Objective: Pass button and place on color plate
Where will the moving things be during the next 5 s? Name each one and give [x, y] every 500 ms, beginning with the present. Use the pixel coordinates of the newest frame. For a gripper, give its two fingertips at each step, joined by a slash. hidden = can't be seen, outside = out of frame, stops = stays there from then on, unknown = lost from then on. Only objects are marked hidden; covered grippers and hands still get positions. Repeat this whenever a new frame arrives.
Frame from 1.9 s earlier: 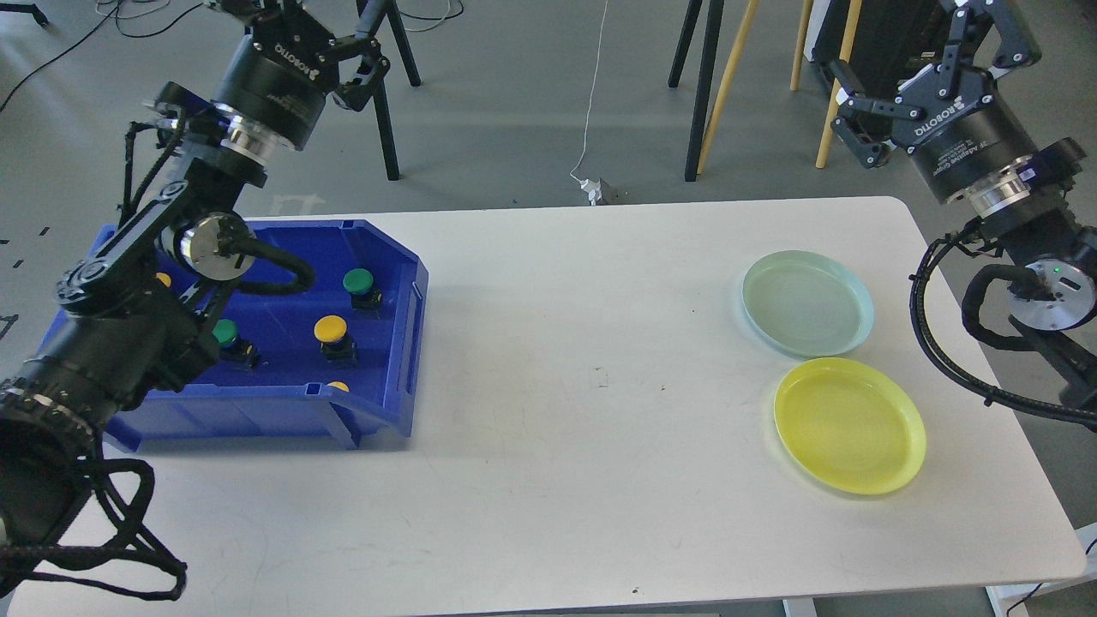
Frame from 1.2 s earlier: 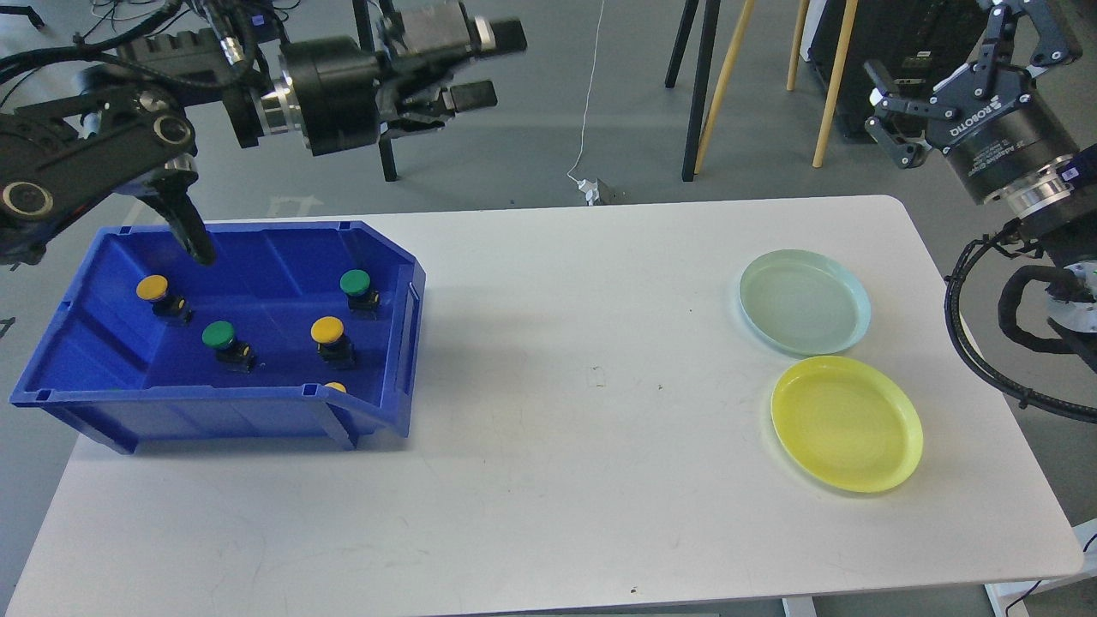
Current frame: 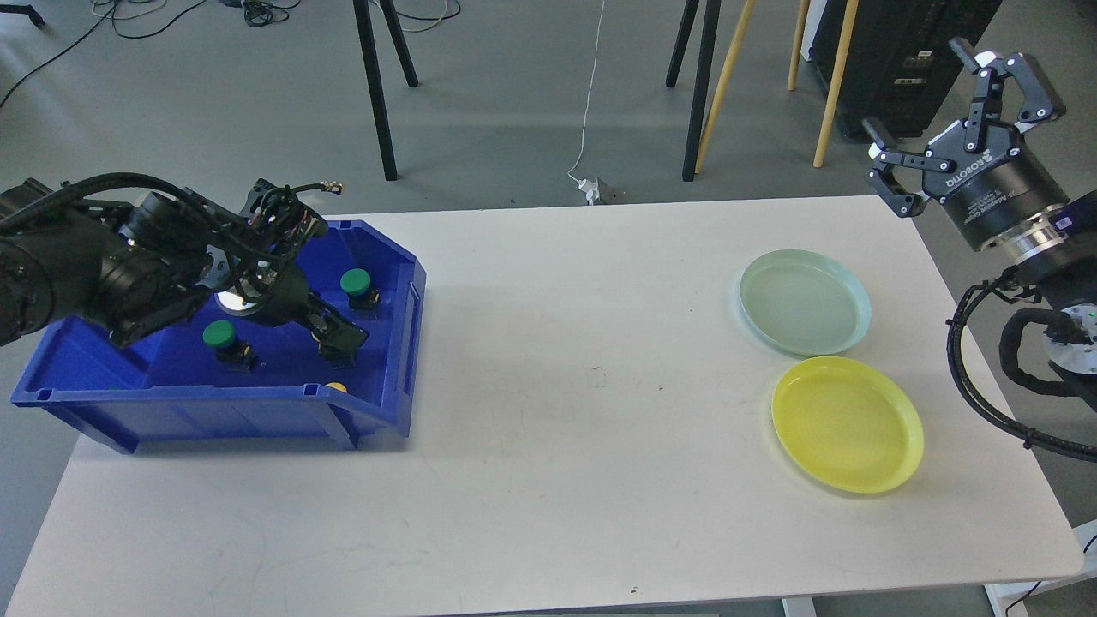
yellow push button: [334, 341] [334, 341] [327, 336] [468, 232] [692, 177] [743, 170] [745, 172] [746, 173] [745, 173] [745, 178] [788, 250]
robot's left gripper: [351, 334]/[303, 300] [335, 337]/[304, 315] [313, 325]/[312, 324] [386, 203]/[385, 202] [694, 179]/[691, 180] [706, 162]/[704, 164] [707, 167]/[704, 169] [708, 167]/[705, 169] [708, 167]/[705, 169] [722, 154]/[697, 173] [695, 107]/[663, 152]
robot's right gripper: [955, 42]/[872, 114] [953, 55]/[871, 126] [952, 72]/[872, 141] [969, 69]/[886, 140] [935, 121]/[871, 203] [831, 139]/[775, 218] [819, 131]/[774, 197] [806, 129]/[766, 189] [786, 141]/[758, 185] [759, 168]/[759, 168] [797, 230]/[797, 230]

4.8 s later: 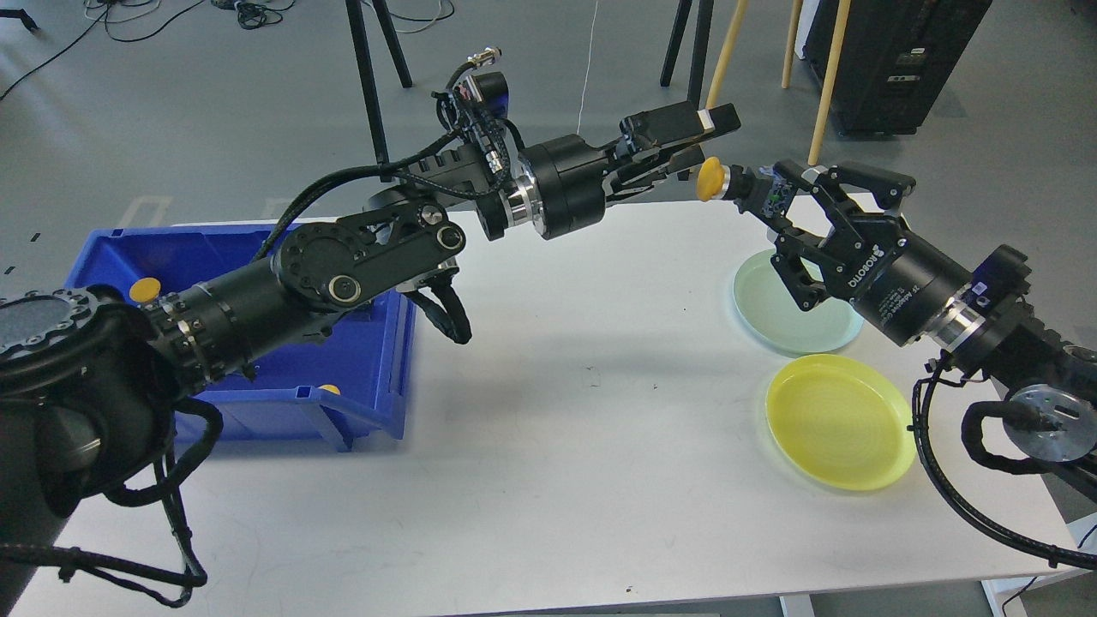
yellow push button: [747, 187] [855, 353] [831, 409] stops
green push button: hidden [225, 348] [225, 348] [225, 348] [225, 348] [225, 348] [225, 348] [227, 348] [242, 342] [289, 289] [426, 178]
robot's left gripper: [721, 129]/[685, 168] [575, 138]/[540, 170] [325, 283]/[276, 253] [201, 315]/[141, 288] [225, 329]/[167, 303] [241, 345]/[185, 321] [242, 342]/[196, 324] [233, 341]/[209, 332] [229, 329]/[226, 327] [250, 298]/[246, 297] [386, 138]/[382, 138]
robot's right gripper: [765, 182]/[765, 183] [868, 367]/[866, 369] [885, 385]/[821, 426] [939, 291]/[862, 328] [935, 308]/[860, 346] [930, 318]/[855, 356] [931, 326]/[856, 364] [930, 329]/[856, 367] [929, 332]/[855, 369] [932, 321]/[858, 362] [933, 272]/[867, 329]

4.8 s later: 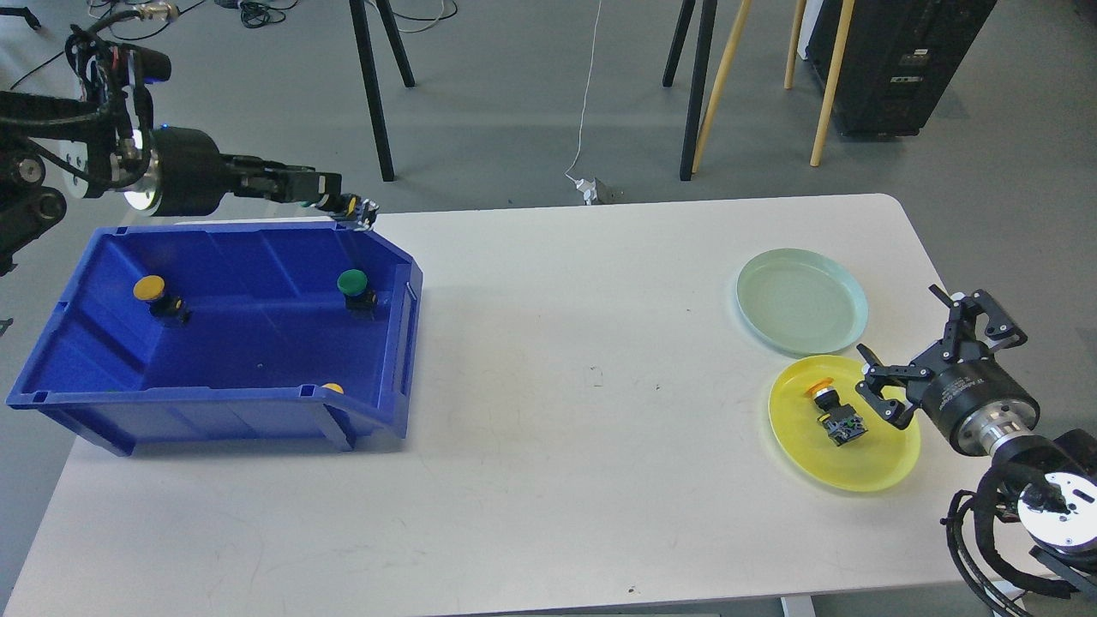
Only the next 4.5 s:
green push button: [345, 206] [558, 134] [636, 146] [637, 146] [638, 147] [636, 147] [638, 142] [807, 234] [785, 293] [803, 299]
robot's left gripper: [316, 189]/[312, 188] [524, 116]/[522, 118] [604, 132]/[601, 134] [605, 134]/[602, 137] [608, 136]/[605, 139] [604, 135]/[601, 138] [607, 109]/[577, 150] outside/[532, 49] [521, 24]/[529, 95] [489, 40]/[498, 111]
robot's right gripper: [931, 292]/[863, 344] [945, 199]/[886, 265] [797, 103]/[763, 170] [693, 113]/[664, 177] [678, 112]/[656, 163] [657, 125]/[648, 145] [655, 134]/[655, 134] [817, 237]/[816, 238] [833, 268]/[783, 316] [846, 93]/[788, 160]

